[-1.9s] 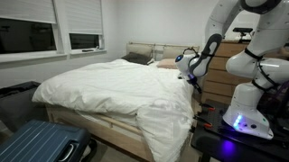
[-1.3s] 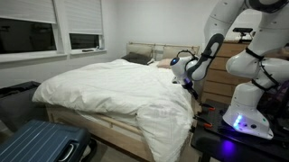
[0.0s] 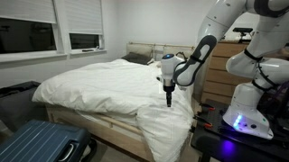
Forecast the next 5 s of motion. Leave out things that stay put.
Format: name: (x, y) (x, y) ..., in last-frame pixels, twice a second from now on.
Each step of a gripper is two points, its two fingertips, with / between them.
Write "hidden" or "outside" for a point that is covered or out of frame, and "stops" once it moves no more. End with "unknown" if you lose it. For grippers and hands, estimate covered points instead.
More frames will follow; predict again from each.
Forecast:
gripper: (169, 98)/(169, 106) (164, 98)/(163, 106) (159, 100)/(158, 108) (156, 102)/(154, 110) (153, 99)/(151, 106) (153, 100)/(150, 107) (153, 105)/(152, 111) (155, 109)/(154, 111) (157, 108)/(157, 108) (154, 110)/(154, 110) (154, 111)/(154, 111)

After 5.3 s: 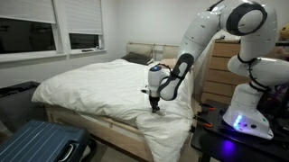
gripper: (153, 112)/(154, 112) (156, 123)/(158, 127) (159, 125)/(168, 134) (163, 120)/(168, 131) (162, 127)/(165, 141) (157, 124)/(156, 138) (154, 117)/(151, 130) (151, 114)/(146, 125) (148, 114)/(144, 125) (147, 118)/(145, 122) (148, 117)/(147, 118)

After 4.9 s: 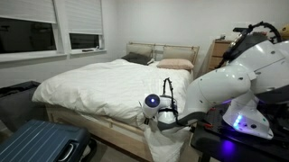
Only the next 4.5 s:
gripper: (147, 118)/(147, 118) (149, 118)/(149, 118) (152, 119)/(152, 119) (157, 120)/(158, 123) (164, 123)/(170, 133) (161, 108)/(165, 118) (161, 94)/(163, 103) (164, 80)/(164, 87) (168, 72)/(166, 77) (169, 71)/(167, 76)

